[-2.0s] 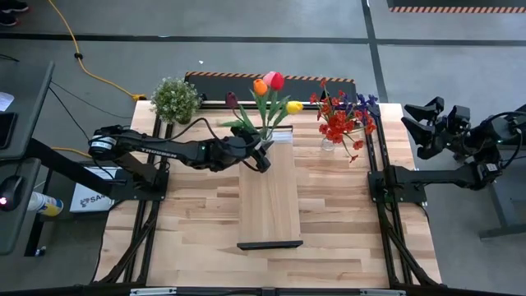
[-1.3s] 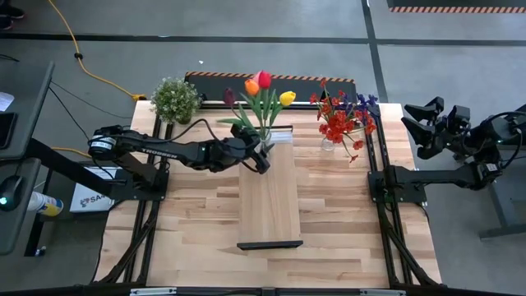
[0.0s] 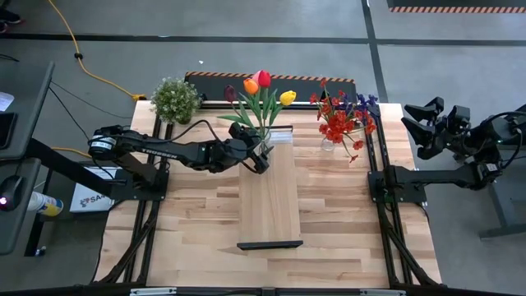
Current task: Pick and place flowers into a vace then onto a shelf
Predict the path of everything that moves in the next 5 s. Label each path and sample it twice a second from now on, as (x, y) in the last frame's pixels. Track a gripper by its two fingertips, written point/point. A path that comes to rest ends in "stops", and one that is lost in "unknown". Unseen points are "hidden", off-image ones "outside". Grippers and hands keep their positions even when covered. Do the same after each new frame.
robot's left gripper: (260, 131)/(272, 147) (253, 129)/(266, 147) (249, 136)/(260, 155) (229, 139)/(238, 158) (217, 138)/(227, 156) stops
robot's right gripper: (401, 119)/(402, 107) (401, 119)/(402, 107) (401, 119)/(402, 107) (394, 127)/(396, 115) (391, 150)/(394, 144) (363, 155)/(369, 149) (348, 171)/(352, 167) (338, 161)/(343, 159) (339, 152)/(345, 150) (335, 147)/(341, 144) (331, 146)/(337, 142)

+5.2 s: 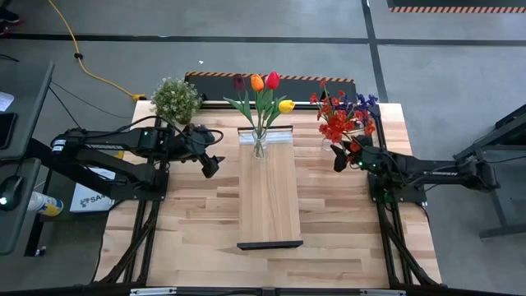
robot's right gripper: (330, 146)/(337, 141) (331, 143)/(338, 139) (329, 142)/(340, 135) (328, 140)/(342, 132) (325, 145)/(337, 137) (324, 146)/(335, 138) (328, 142)/(344, 135) (330, 137)/(347, 132) (327, 134)/(345, 131) (322, 131)/(340, 128) (324, 127)/(342, 125)

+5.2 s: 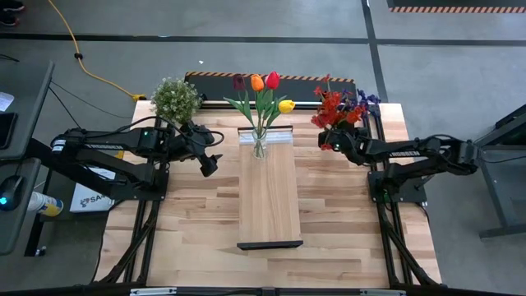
glass vase with red and purple flowers: (339, 115) (339, 114) (339, 114) (340, 114) (341, 113) (343, 113) (344, 110) (344, 106) (347, 106) (353, 121) (353, 139)
robot's right gripper: (324, 128)/(342, 126) (322, 127)/(341, 124) (323, 126)/(342, 122) (322, 125)/(341, 121) (325, 123)/(342, 120) (328, 123)/(340, 122) (328, 121)/(336, 120) (324, 118)/(332, 117) (329, 111)/(337, 109) (338, 124)/(343, 120) (326, 159)/(328, 151)

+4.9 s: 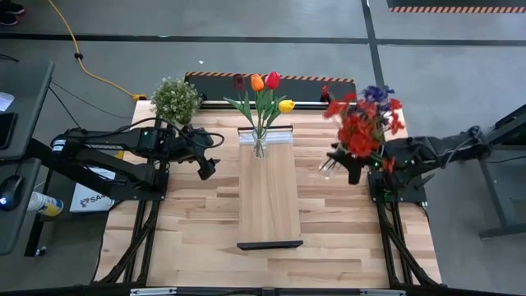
glass vase with red and purple flowers: (358, 133) (335, 163) (309, 174) (292, 178) (281, 178) (274, 179) (256, 187) stops
robot's left gripper: (210, 142)/(220, 160) (196, 153)/(207, 169) (182, 158)/(194, 173) (177, 159)/(190, 174) (173, 151)/(186, 166) (170, 149)/(181, 164) (170, 149)/(181, 164) (169, 148)/(179, 164) stops
robot's right gripper: (329, 152)/(332, 145) (310, 177)/(312, 167) (286, 189)/(287, 178) (272, 195)/(275, 184) (263, 195)/(266, 185) (261, 196)/(264, 187) (253, 199)/(256, 189) (253, 201)/(256, 192) (254, 201)/(257, 191) (254, 203)/(257, 192) (256, 206)/(259, 192)

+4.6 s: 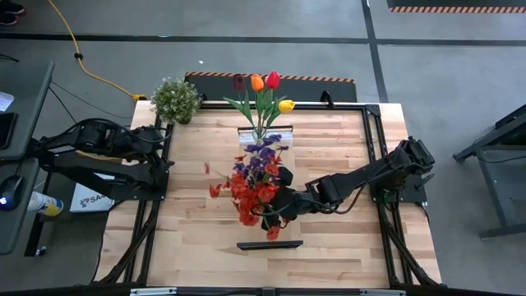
robot's left gripper: (165, 147)/(175, 163) (165, 147)/(175, 163) (165, 147)/(175, 163) (165, 147)/(175, 163) (165, 147)/(175, 163) (165, 147)/(175, 163) (165, 147)/(175, 163) (165, 147)/(175, 163) (165, 147)/(175, 163) (165, 152)/(175, 166) (176, 150)/(180, 167)
robot's right gripper: (254, 204)/(258, 192) (257, 206)/(260, 192) (263, 207)/(266, 192) (265, 209)/(268, 195) (269, 204)/(272, 189) (272, 203)/(275, 188) (277, 204)/(279, 190) (298, 195)/(302, 182) (331, 181)/(337, 169) (354, 166)/(359, 153) (366, 159)/(366, 149)

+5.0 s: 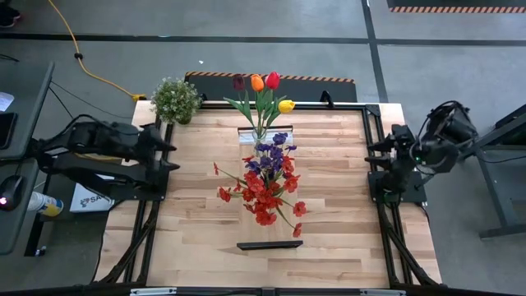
robot's left gripper: (176, 150)/(180, 167) (193, 161)/(189, 179) (192, 162)/(183, 183) (198, 171)/(188, 191) (199, 172)/(189, 192) (200, 173)/(189, 193) (200, 171)/(190, 193) (208, 175)/(199, 196) (208, 173)/(200, 194) stops
robot's right gripper: (366, 159)/(366, 149) (368, 159)/(366, 148) (359, 169)/(356, 159) (350, 183)/(346, 173) (341, 171)/(340, 161) (340, 166)/(338, 156) (340, 167)/(338, 156) (340, 167)/(338, 156) (336, 167)/(335, 157) (332, 178)/(331, 167) (332, 178)/(330, 168)

